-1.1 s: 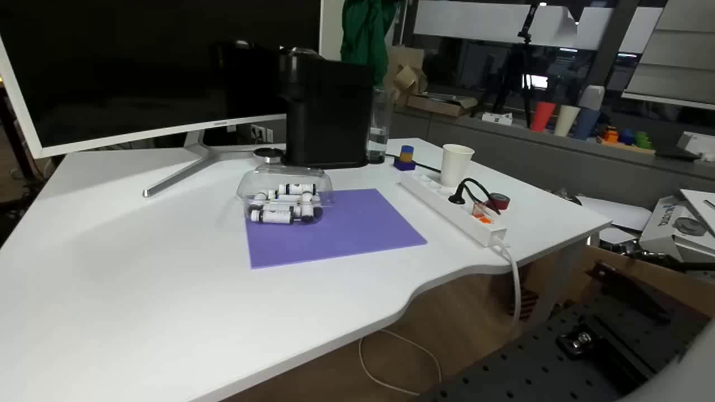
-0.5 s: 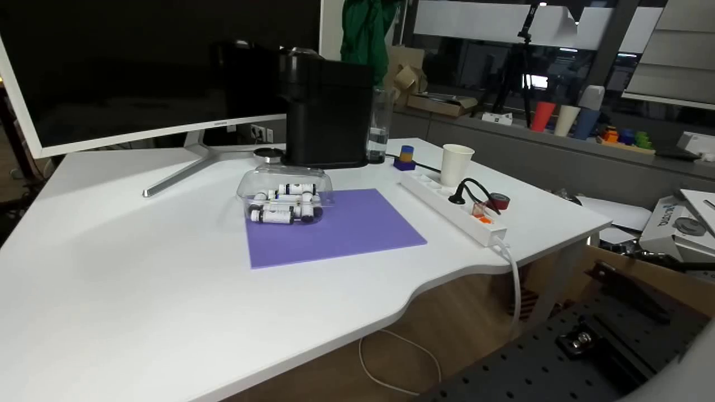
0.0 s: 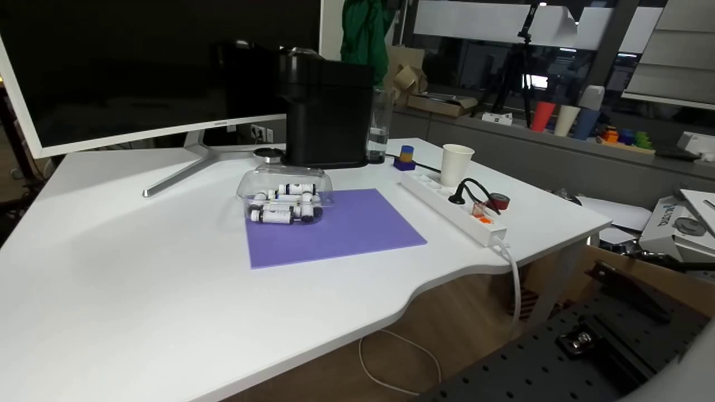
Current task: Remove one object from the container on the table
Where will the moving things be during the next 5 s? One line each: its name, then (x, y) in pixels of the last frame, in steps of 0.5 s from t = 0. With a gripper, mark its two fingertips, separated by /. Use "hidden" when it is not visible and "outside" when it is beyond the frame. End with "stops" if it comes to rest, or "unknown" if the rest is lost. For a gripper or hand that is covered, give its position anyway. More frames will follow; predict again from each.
small dark bottle with white label: (307, 208) (307, 208) (307, 208) (307, 208) (307, 208) (307, 208) (307, 207) (305, 203) (314, 169) (356, 171) (378, 200)
black two-finger gripper: outside (321, 89)/(379, 92) (312, 141)/(368, 135) (302, 154)/(354, 144) (289, 180)/(334, 166) (283, 194)/(322, 182) (281, 200)/(311, 194) (291, 197)/(307, 193) (302, 162)/(317, 159) (346, 164)/(360, 162) (366, 191)/(385, 188)

